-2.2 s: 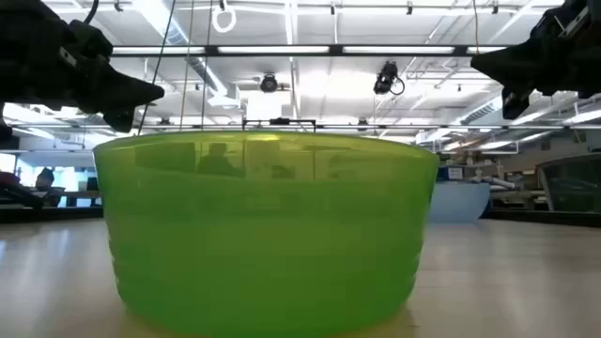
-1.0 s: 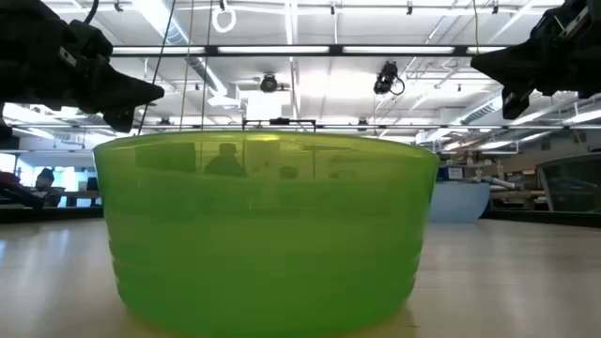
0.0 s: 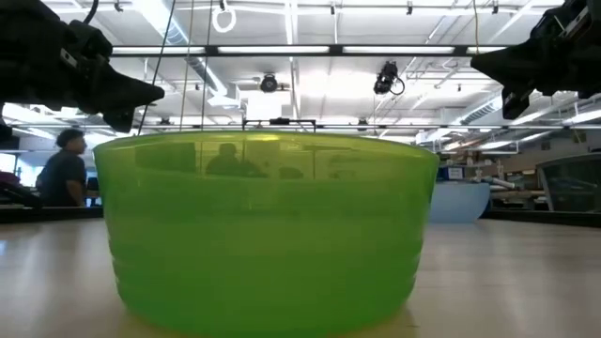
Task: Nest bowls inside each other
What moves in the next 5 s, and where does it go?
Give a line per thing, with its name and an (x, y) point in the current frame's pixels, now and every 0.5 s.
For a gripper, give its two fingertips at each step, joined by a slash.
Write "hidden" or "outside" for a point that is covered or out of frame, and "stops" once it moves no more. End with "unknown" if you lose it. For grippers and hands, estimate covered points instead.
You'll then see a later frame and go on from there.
pale blue bowl: (448, 202) (448, 202) (448, 202) (448, 202) (448, 202) (448, 202) (453, 202) (458, 202) (457, 194) (450, 166) (469, 124)
robot's left gripper: (161, 96)/(161, 96) (161, 100)/(161, 100) (168, 91)/(168, 91) (165, 52)/(165, 52) (169, 57)/(168, 54) (165, 98)/(166, 79) (167, 115)/(174, 102) (168, 128)/(177, 115) (175, 122)/(183, 107) (183, 115)/(194, 96) (221, 83)/(225, 61)
robot's right gripper: (476, 56)/(475, 58) (475, 57)/(474, 59) (476, 47)/(475, 50) (473, 68)/(473, 70) (439, 34)/(439, 36) (409, 101)/(411, 103) (415, 164)/(428, 166) (426, 197)/(435, 196) (432, 190)/(433, 190) (424, 143)/(425, 144) (457, 93)/(457, 94)

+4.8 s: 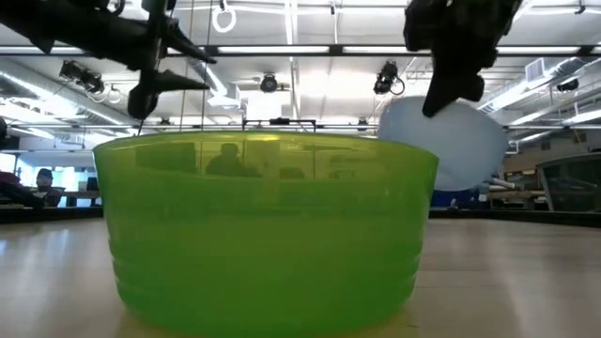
pale blue bowl: (442, 144) (510, 94) (593, 47) hidden hidden hidden hidden hidden hidden hidden hidden
robot's left gripper: (213, 84)/(219, 61) (219, 86)/(223, 63) (212, 82)/(213, 58) (208, 77)/(209, 51) (190, 85)/(190, 57) (184, 109)/(192, 92) (138, 139)/(152, 137) (129, 172)/(143, 172) (135, 203)/(145, 203) (195, 160)/(196, 159) (231, 118)/(232, 118)
robot's right gripper: (430, 107)/(430, 108) (514, 35)/(513, 36) outside outside outside outside outside (382, 12)/(395, 36) (381, 50)/(391, 64) (357, 83)/(367, 90) (314, 67)/(325, 77)

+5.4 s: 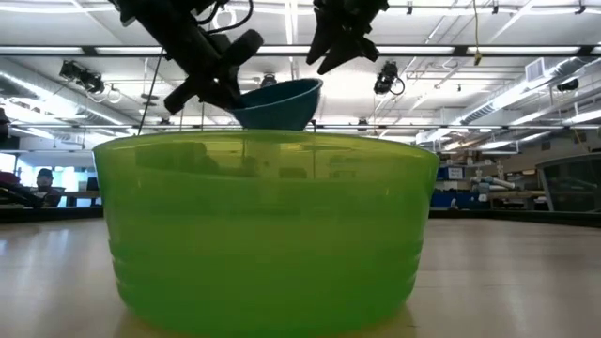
translucent green bowl: (266, 233) (266, 233) (266, 233) (266, 233) (266, 233) (266, 233) (266, 233) (266, 233) (256, 220) (222, 164) (256, 147)
dark teal bowl: (276, 107) (329, 88) (381, 68) (439, 19) (565, 1) hidden hidden hidden hidden hidden hidden
robot's left gripper: (249, 114)/(250, 114) (262, 96)/(263, 95) (264, 91)/(275, 73) (257, 61)/(268, 28) (255, 52)/(264, 18) (262, 53)/(271, 19) (262, 60)/(270, 19) (265, 140)/(270, 98) (239, 190)/(234, 157) (238, 219)/(236, 206) (268, 186)/(268, 185)
robot's right gripper: (309, 59)/(320, 70) (319, 75)/(326, 82) (356, 87)/(357, 88) (435, 29)/(435, 31) outside outside outside outside outside outside outside

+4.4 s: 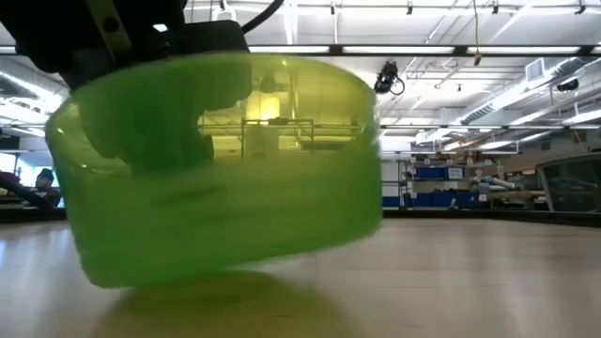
translucent green bowl: (216, 167) (246, 151) (296, 129) (347, 106) (366, 79) (377, 52) (450, 29) hidden hidden hidden hidden
robot's left gripper: (233, 232)/(230, 218) (268, 190)/(268, 189) (337, 91)/(337, 91) (344, 87)/(344, 87) (354, 63)/(354, 63) (355, 52)/(355, 52) (333, 35)/(339, 26) (198, 57)/(196, 45) (191, 56)/(187, 41) (94, 120)/(70, 111) outside
robot's right gripper: outside outside (549, 23)/(566, 47) (409, 23)/(425, 40) (386, 37)/(399, 53) (401, 52)/(405, 57) (449, 57)/(450, 58) outside outside outside outside

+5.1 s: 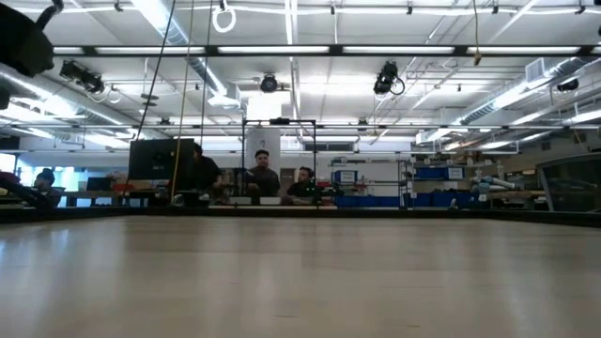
red bowl: hidden hidden hidden (73, 163) (183, 128) (292, 93) (354, 65) hidden hidden hidden hidden
robot's left gripper: outside outside outside (89, 163)/(89, 162) (241, 116)/(241, 115) (310, 89)/(310, 88) (317, 74)/(319, 71) (271, 47)/(277, 19) (263, 42)/(270, 20) (268, 40)/(276, 18) (268, 35)/(275, 14)
robot's right gripper: outside outside outside outside/(430, 4) outside/(345, 25) (348, 42)/(363, 61) (372, 64)/(374, 67) (537, 8)/(538, 13) outside outside outside

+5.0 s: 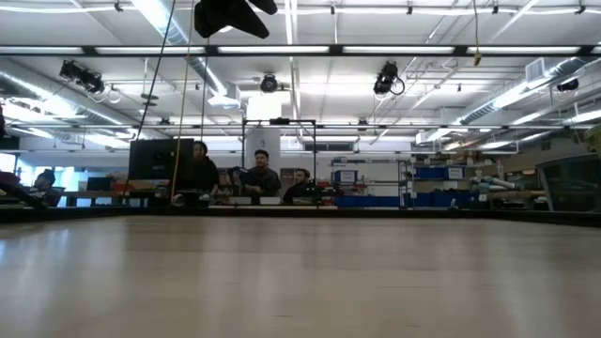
robot's left gripper: (268, 35)/(275, 14) outside outside outside (220, 4)/(220, 4) (173, 29)/(173, 29) (160, 62)/(160, 62) (159, 85)/(159, 85) (160, 87)/(160, 86) (161, 80)/(161, 80) (164, 78)/(164, 78)
robot's right gripper: outside outside outside outside outside outside (469, 31)/(469, 31) (481, 48)/(481, 48) (493, 40)/(493, 40) (492, 49)/(492, 49) (494, 59)/(494, 60)

